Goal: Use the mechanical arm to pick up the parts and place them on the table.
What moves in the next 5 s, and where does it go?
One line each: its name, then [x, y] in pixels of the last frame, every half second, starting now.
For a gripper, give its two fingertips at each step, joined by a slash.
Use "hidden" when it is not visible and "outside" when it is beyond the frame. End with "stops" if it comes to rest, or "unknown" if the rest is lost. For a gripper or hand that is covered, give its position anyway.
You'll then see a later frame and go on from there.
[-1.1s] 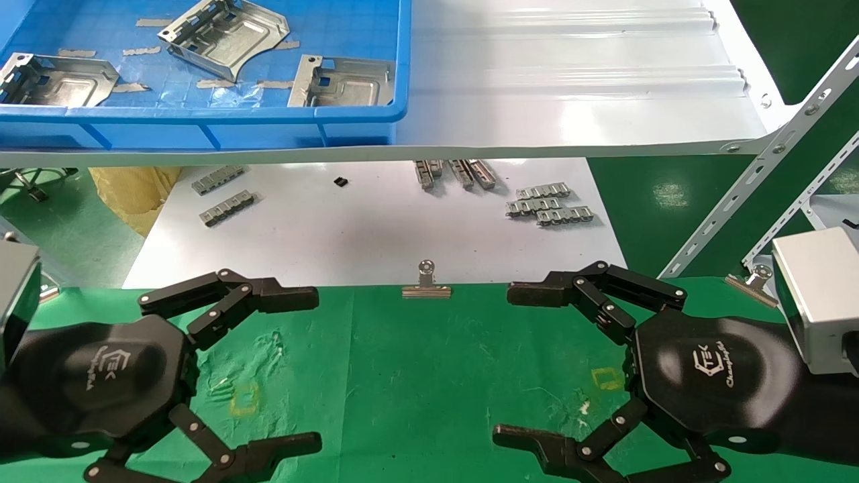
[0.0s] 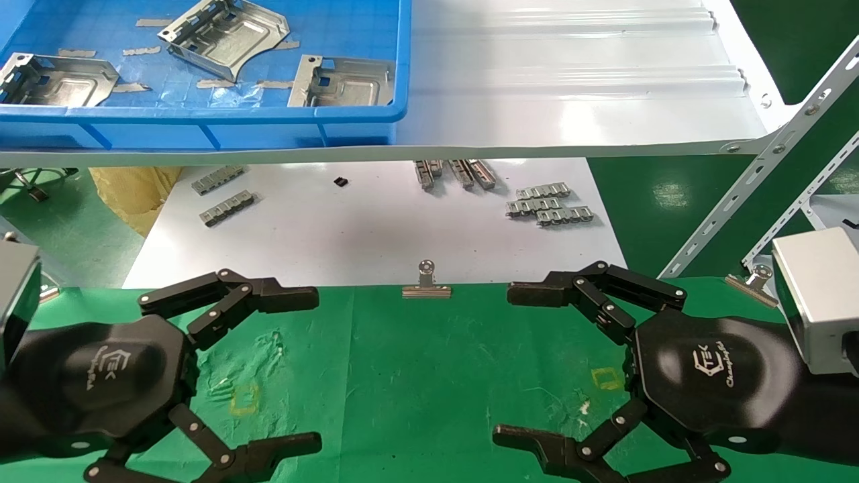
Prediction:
robot's left gripper: [303, 436]/[302, 316] [303, 436]/[302, 316] [303, 436]/[302, 316] [303, 436]/[302, 316] [303, 436]/[302, 316] [303, 429]/[302, 309] [303, 179]/[275, 98] outside [228, 17]/outside [217, 20]/[179, 1] [212, 9]/[196, 1]
robot's right gripper: [500, 438]/[507, 296] [500, 438]/[507, 296] [500, 438]/[507, 296] [499, 436]/[506, 298] [487, 414]/[494, 311] [478, 380]/[482, 336] [477, 362]/[478, 352] [477, 361]/[478, 354] [477, 363]/[478, 352] [478, 380]/[482, 336] [488, 414]/[494, 311]

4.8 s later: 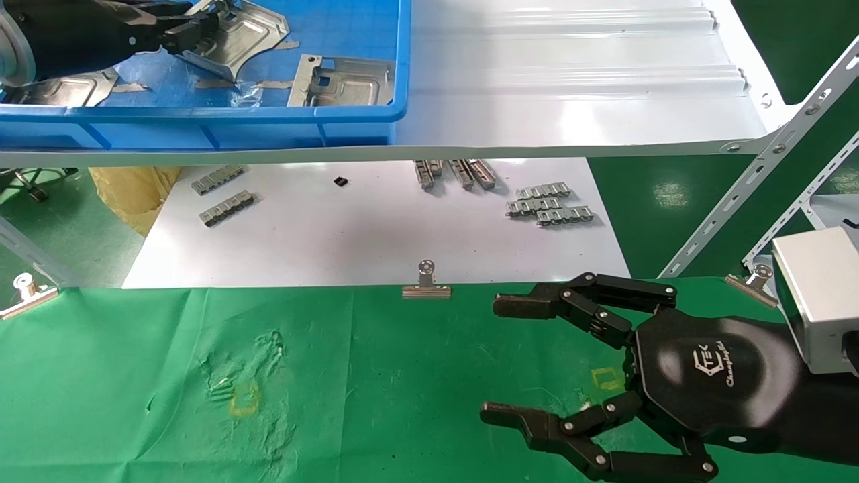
stamped silver metal bracket: [224, 36] [236, 3] [306, 138] [260, 381] [250, 404] [250, 394] stops
robot's left gripper: [213, 22]/[189, 10] outside [288, 90]/[284, 79] [275, 318]/[275, 308] [256, 364]/[258, 355] [255, 351]/[255, 338] [253, 319]/[249, 289] [264, 327]/[257, 273] [283, 330]/[271, 262] [296, 343]/[284, 265] [302, 379]/[294, 284]
robot's right gripper: [483, 401]/[489, 320] [495, 430]/[502, 301] [500, 438]/[507, 296] stops

